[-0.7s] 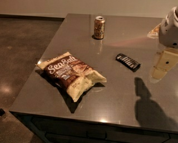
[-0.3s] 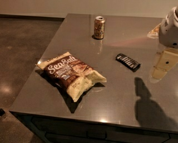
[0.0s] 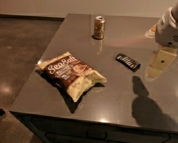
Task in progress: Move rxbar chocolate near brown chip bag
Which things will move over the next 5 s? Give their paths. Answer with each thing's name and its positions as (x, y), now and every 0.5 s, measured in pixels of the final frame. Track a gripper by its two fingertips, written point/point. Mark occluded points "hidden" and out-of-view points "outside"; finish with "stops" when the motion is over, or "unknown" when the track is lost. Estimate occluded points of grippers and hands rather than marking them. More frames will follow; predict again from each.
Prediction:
black rxbar chocolate bar: (128, 62) (128, 62) (128, 62) (128, 62) (128, 62) (128, 62) (128, 62) (128, 62) (128, 61) (127, 61) (115, 63)
robot gripper: (149, 80)/(146, 35) (137, 76)/(139, 37) (127, 71)/(132, 38) (121, 69)/(130, 41) (120, 67)/(131, 43) (121, 69)/(131, 47) (122, 69)/(131, 50) (123, 68)/(131, 54) (126, 65)/(130, 58) (125, 64)/(128, 59) (114, 66)/(116, 61)

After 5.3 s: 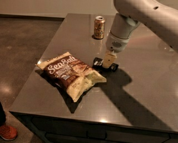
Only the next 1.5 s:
black rxbar chocolate bar: (106, 65) (103, 66) (101, 68) (100, 69)
robot gripper: (105, 67)/(107, 62) (103, 70)/(105, 61) (100, 72)/(102, 60) (99, 74)/(100, 59)

